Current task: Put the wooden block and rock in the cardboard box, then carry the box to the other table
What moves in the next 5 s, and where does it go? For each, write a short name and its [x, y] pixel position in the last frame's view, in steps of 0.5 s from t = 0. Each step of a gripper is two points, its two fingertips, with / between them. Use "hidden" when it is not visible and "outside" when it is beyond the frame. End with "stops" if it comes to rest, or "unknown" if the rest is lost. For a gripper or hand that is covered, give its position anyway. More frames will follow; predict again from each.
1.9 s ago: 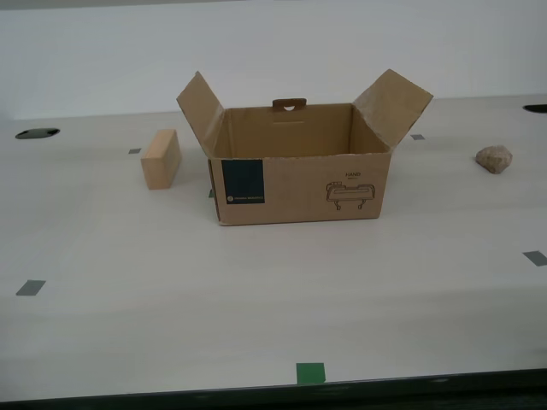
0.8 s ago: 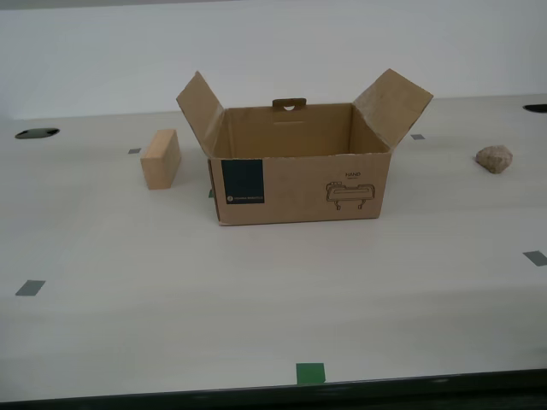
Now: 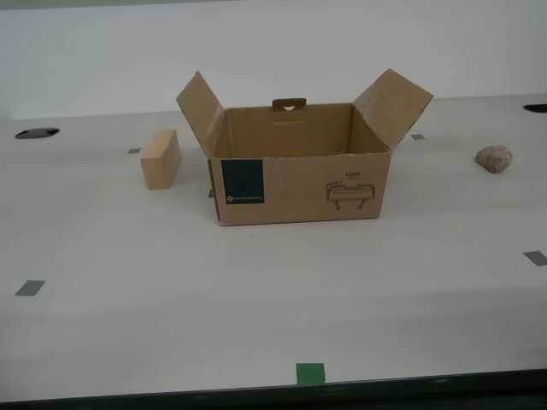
left gripper: outside outside outside outside outside outside outside [55, 17]/[68, 13] [51, 19]/[76, 9] [46, 21]/[87, 5] [45, 23]/[91, 4]

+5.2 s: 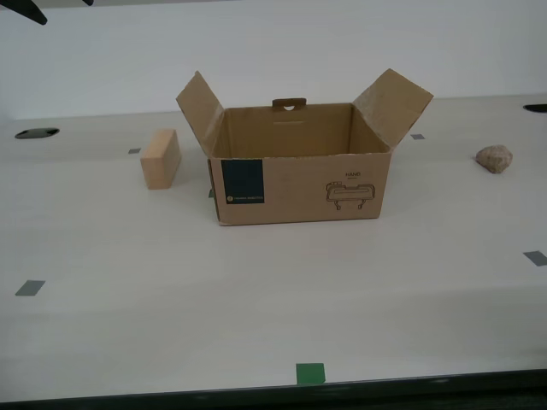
left gripper: [45, 23]/[91, 4] [44, 24]/[91, 5] [44, 25]/[91, 6] [44, 25]/[91, 5] [43, 26]/[91, 6] [43, 28]/[92, 10] [42, 30]/[93, 14] [59, 51]/[108, 37] [76, 72]/[123, 60] [102, 93]/[146, 85] [133, 114]/[173, 110]

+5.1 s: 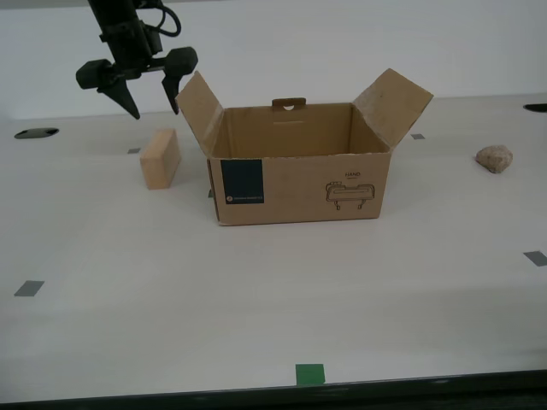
left gripper: [138, 118]/[177, 114] [137, 133]/[175, 130] [136, 134]/[175, 131] [137, 135]/[176, 132] [138, 135]/[176, 132] [139, 135]/[178, 132] [139, 136]/[179, 132] [140, 135]/[179, 132] [141, 138]/[180, 136] [143, 151]/[181, 150] [144, 165]/[182, 165]
right gripper: outside outside outside outside [509, 93]/[545, 92] [495, 118]/[536, 116] [483, 140]/[527, 138] [475, 154]/[517, 150] [474, 161]/[515, 155] stops

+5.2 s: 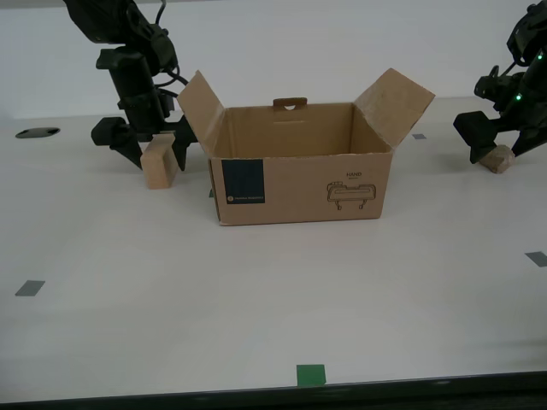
wooden block: [161, 159] [161, 159] [161, 159] [161, 159] [161, 159] [161, 159] [161, 159] [161, 160] [160, 147] [155, 114] [143, 58]
brown rock: [495, 159] [495, 159] [495, 159] [495, 159] [495, 159] [495, 159] [495, 159] [495, 159] [501, 134] [516, 85] [521, 26]
left gripper: [144, 170]/[183, 170] [144, 170]/[183, 170] [144, 169]/[184, 169] [144, 169]/[184, 170] [144, 170]/[184, 170] [144, 170]/[184, 170] [146, 170]/[182, 171] [151, 168]/[177, 171] [149, 154]/[174, 157] [142, 122]/[169, 126] [129, 66]/[161, 71]
right gripper: [473, 162]/[515, 155] [472, 164]/[514, 156] [472, 164]/[513, 155] [474, 163]/[512, 154] [475, 167]/[511, 160] [477, 169]/[511, 162] [483, 169]/[506, 162] [485, 169]/[504, 162] [490, 144]/[511, 138] [504, 94]/[526, 87] [508, 30]/[532, 27]

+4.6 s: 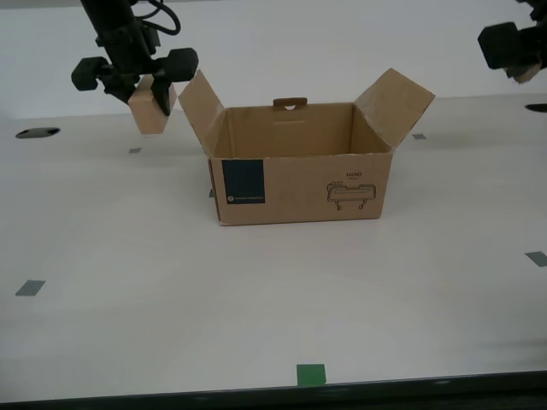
wooden block: [153, 102] [140, 44] [163, 8] [195, 0] [215, 8] [235, 30] [250, 47] [258, 55] [256, 58] [256, 60] [261, 73]
brown rock: [521, 67] [521, 13] [501, 0] hidden hidden [385, 0] [374, 21] [362, 48] [353, 72] stops
left gripper: [139, 111]/[168, 115] [126, 51]/[159, 56] [149, 12]/[184, 15] [187, 0]/[217, 0] [209, 11]/[235, 13] [228, 41]/[251, 46] [241, 63]/[265, 68] [248, 74]/[273, 78] [248, 78]/[272, 82] stops
right gripper: [509, 77]/[532, 70] [507, 15]/[532, 14] [485, 0]/[511, 0] outside outside [370, 0]/[394, 0] [359, 30]/[383, 29] [348, 58]/[371, 58] [338, 82]/[363, 82] stops

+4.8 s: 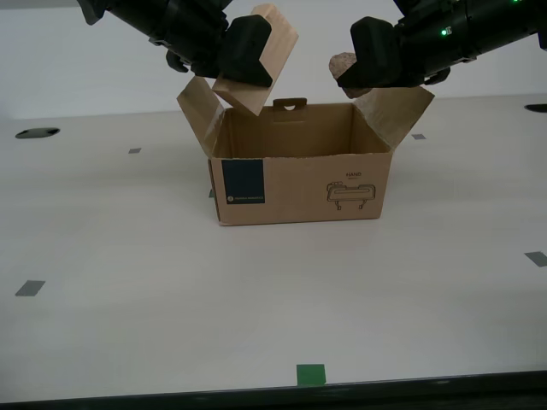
wooden block: [256, 61] [272, 100] [289, 139] [296, 155] stops
left gripper: [247, 80]/[271, 85] [250, 77]/[274, 79] [253, 75]/[278, 73] [251, 61]/[278, 54] [235, 30]/[262, 18] [208, 20]/[236, 5] [181, 31]/[211, 14] [159, 45]/[189, 27] [150, 66]/[181, 51] [149, 83]/[180, 70] [167, 101]/[197, 90]
right gripper: [338, 84]/[362, 84] [334, 77]/[361, 78] [331, 70]/[360, 73] [342, 43]/[371, 50] [375, 11]/[405, 21] outside outside outside [414, 58]/[452, 63] [394, 80]/[427, 85] [379, 86]/[410, 89]

